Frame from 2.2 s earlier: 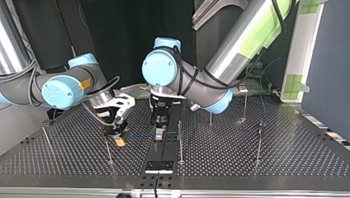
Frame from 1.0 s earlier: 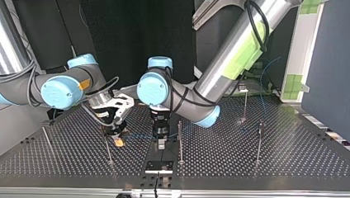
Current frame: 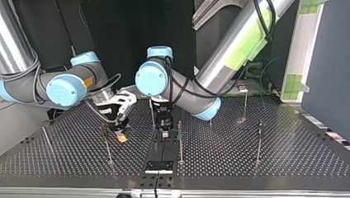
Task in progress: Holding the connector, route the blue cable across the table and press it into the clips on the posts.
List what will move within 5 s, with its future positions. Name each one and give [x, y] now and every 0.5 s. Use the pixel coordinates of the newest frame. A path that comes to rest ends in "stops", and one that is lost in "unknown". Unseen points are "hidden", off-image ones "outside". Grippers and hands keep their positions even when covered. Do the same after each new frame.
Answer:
blue cable with connector: [224, 104] [224, 101] [224, 99] [222, 98] [221, 98] [218, 100] [214, 101] [207, 103] [202, 106] [199, 108] [198, 108]
robot's left gripper: [165, 136] [162, 130] [166, 120] [167, 106] [168, 89] [170, 81] [167, 93] [168, 100] [166, 109] [170, 113] [170, 108]
robot's right gripper: [126, 133] [128, 123] [130, 111] [132, 97] [132, 95] [131, 94] [128, 95] [117, 98] [113, 100] [105, 104] [105, 105]

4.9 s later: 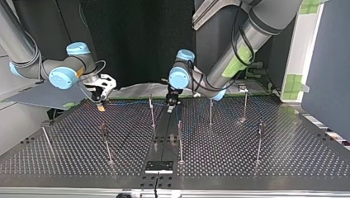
blue cable with connector: [198, 108] [197, 108] [196, 107] [195, 107] [195, 107] [195, 108] [194, 108] [194, 109] [194, 109] [193, 110] [191, 112]
robot's left gripper: [170, 108] [163, 101] [156, 93] [142, 90] [138, 88] [136, 94] [135, 101] [137, 108] [135, 107] [134, 106] [128, 111]
robot's right gripper: [105, 105] [108, 105] [108, 106] [106, 107] [104, 107] [104, 108] [104, 108] [104, 108] [104, 108] [102, 112] [90, 118]

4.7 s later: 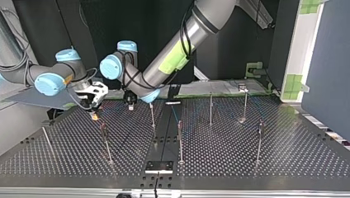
blue cable with connector: [192, 110] [191, 112] [189, 114] [188, 114] [187, 115] [184, 116] stops
robot's left gripper: [131, 109] [124, 110] [118, 111] [118, 117] [123, 132] [129, 142] [131, 144] [129, 140] [128, 132] [117, 126] [125, 126]
robot's right gripper: [98, 114] [85, 121] [78, 123] [73, 127] [75, 127] [78, 131] stops

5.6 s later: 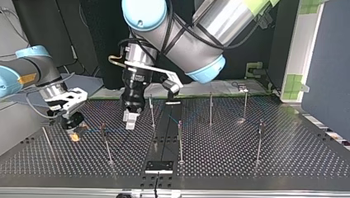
robot's left gripper: [129, 124] [135, 112] [140, 99] [144, 84] [159, 74] [170, 61] [181, 48] [192, 36] [198, 28] stops

